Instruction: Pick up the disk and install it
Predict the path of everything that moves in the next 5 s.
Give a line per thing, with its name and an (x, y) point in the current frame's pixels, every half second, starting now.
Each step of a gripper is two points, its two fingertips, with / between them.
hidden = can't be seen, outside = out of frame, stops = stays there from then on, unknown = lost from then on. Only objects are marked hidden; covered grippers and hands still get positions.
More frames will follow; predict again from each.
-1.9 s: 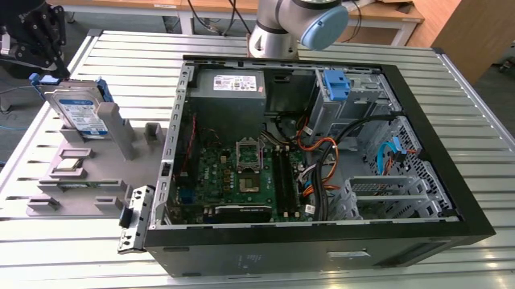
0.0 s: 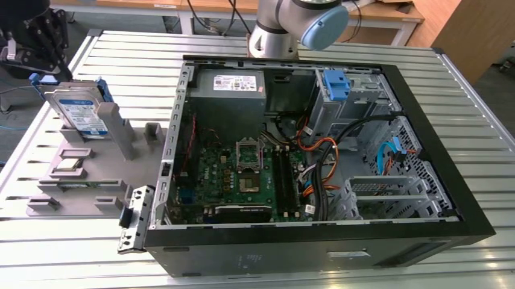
gripper: (66, 86)/(66, 86) (67, 86)/(67, 86) (67, 86)/(67, 86) (68, 87)/(68, 87) (68, 87)/(68, 87) (68, 87)/(68, 87) (69, 85)/(66, 89) (71, 80)/(64, 93) (73, 77)/(61, 96) stops

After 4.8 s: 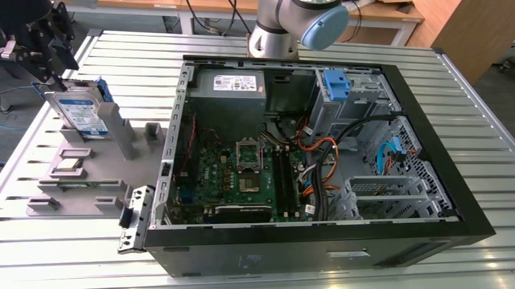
gripper: (73, 76)/(61, 97) (73, 76)/(61, 97) (74, 78)/(62, 98) (76, 81)/(64, 101) (77, 83)/(65, 104) (78, 86)/(67, 106) (79, 88)/(68, 108) stops

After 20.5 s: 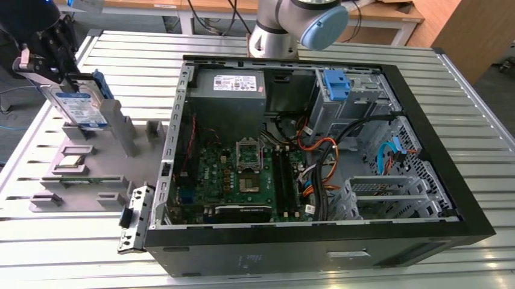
hard disk in blue caddy: (76, 100) (74, 97) (73, 94) (71, 92) (70, 90) (69, 88) (68, 87) (68, 86) (68, 86) (65, 82) (64, 79)
gripper: (77, 86)/(72, 97) (76, 85)/(71, 95) (74, 82)/(69, 93) (72, 79)/(67, 89) (70, 75)/(65, 86) (69, 74)/(64, 84) (69, 73)/(64, 84) (69, 73)/(64, 84) (69, 73)/(63, 83) (66, 68)/(60, 79) (62, 62)/(56, 72)

